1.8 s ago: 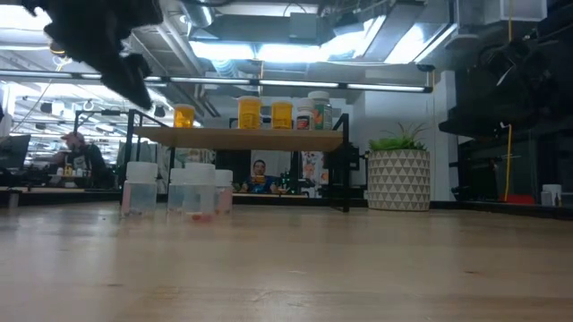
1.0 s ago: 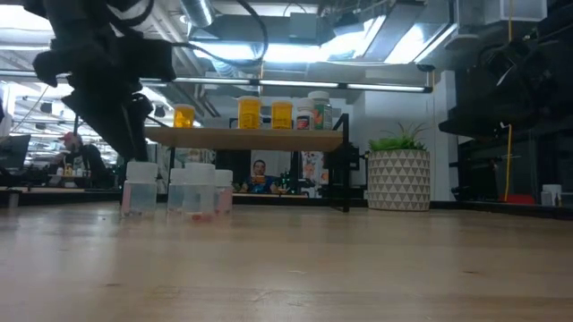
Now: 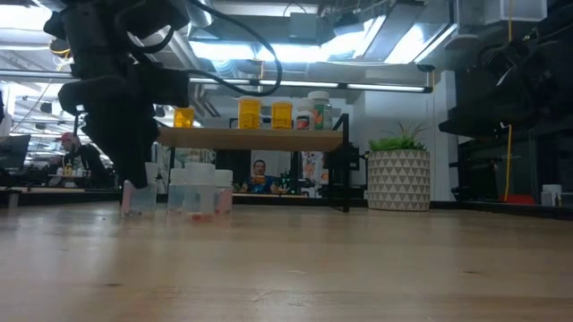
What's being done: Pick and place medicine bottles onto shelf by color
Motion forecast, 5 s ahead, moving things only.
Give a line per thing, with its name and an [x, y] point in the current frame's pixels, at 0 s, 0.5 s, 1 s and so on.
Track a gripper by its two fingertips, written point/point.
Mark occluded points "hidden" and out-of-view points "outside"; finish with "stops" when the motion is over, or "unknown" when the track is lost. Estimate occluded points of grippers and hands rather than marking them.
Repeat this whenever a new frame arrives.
clear bottle with pink label: [140, 190] [151, 140] [171, 102] [158, 111] [164, 115] [166, 115] [166, 115] [166, 115] [166, 115] hidden hidden
robot's left gripper: [150, 187]/[143, 186] [161, 139]/[159, 134] [176, 102]/[178, 100] [161, 110]/[165, 109] [165, 109]/[171, 108] [176, 91]/[185, 89] [180, 56]/[179, 32] [141, 87]/[135, 70] [155, 131]/[147, 122] [166, 146]/[153, 143] [197, 141]/[185, 137]

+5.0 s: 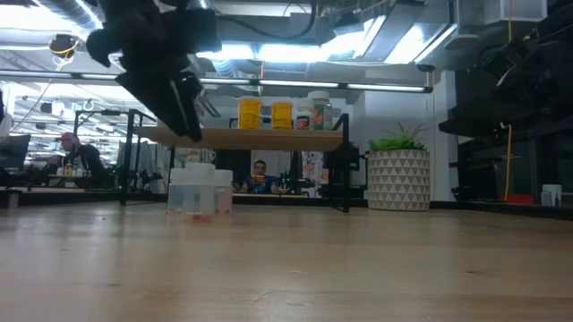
clear bottle with red pills: [199, 192] [199, 192] [199, 192] [200, 168] [203, 108] [207, 75] [213, 89] [219, 111] [217, 122] stops
robot's left gripper: [197, 141]/[185, 137] [204, 162]/[188, 160] [208, 182]/[192, 186] [210, 181]/[199, 184] [220, 116]/[214, 113] [208, 59]/[209, 58] [212, 83]/[216, 84] [219, 108]/[224, 107] [219, 114]/[223, 114] [218, 120]/[224, 119] [223, 106]/[233, 106]

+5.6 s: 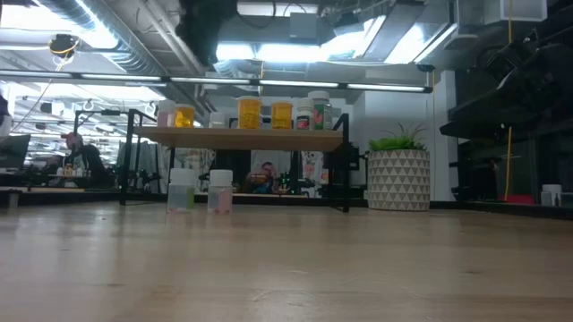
clear bottle with green label: [181, 191] [181, 191] [181, 191] [181, 191] [181, 191] [181, 191] [181, 191] [181, 191] [185, 164] [198, 91] [190, 104]
robot's left gripper: [210, 66]/[218, 63] [173, 58]/[176, 53] [152, 95]/[150, 87] [193, 135]/[192, 130] [185, 153]/[184, 151] [181, 168]/[179, 168] [188, 183]/[187, 186] [188, 184]/[187, 185] [191, 161]/[192, 160] [204, 85]/[207, 81] [193, 97]/[199, 96]

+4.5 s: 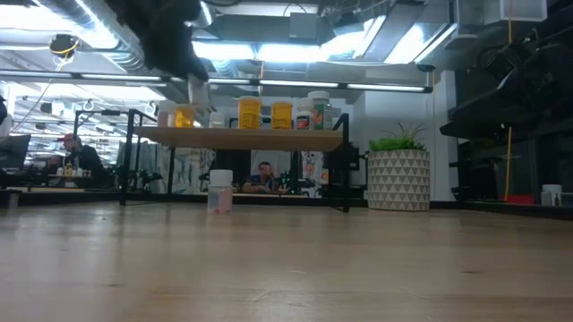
clear bottle with green label: [198, 91] [190, 104] [191, 109] [195, 113] [198, 116] [198, 116] [198, 116] [198, 116] [198, 116] hidden hidden
robot's left gripper: [204, 85]/[207, 81] [193, 97]/[199, 96] [199, 108]/[206, 107] [201, 96]/[211, 94] [231, 54]/[231, 37] [175, 100]/[171, 86] [196, 135]/[193, 127] [211, 167]/[211, 167] [215, 169]/[218, 172] [220, 174]/[224, 178] [226, 180]/[230, 183]

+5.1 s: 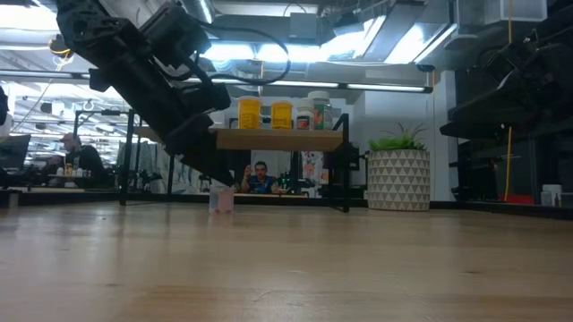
clear bottle with pink label: [222, 191] [232, 135] [227, 103] [220, 105] [220, 113] stops
robot's left gripper: [227, 179]/[231, 182] [238, 156]/[241, 155] [230, 76]/[236, 74] [222, 96]/[228, 94] [227, 108]/[232, 106] [224, 109]/[231, 107] [233, 76]/[243, 73] [192, 51]/[201, 44] [152, 26]/[156, 11] [153, 52]/[149, 32] [157, 69]/[144, 52]

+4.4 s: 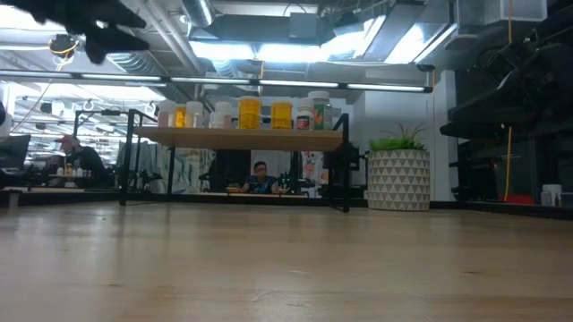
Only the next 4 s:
robot's left gripper: [150, 43]/[146, 23] [157, 68]/[145, 51] [156, 73]/[142, 56] [156, 79]/[141, 62] stops
robot's right gripper: [450, 128]/[437, 142] [450, 128]/[437, 142] [450, 129]/[437, 142] [450, 129]/[437, 142] [450, 128]/[437, 142] [455, 93]/[440, 112] [473, 73]/[450, 95] stops

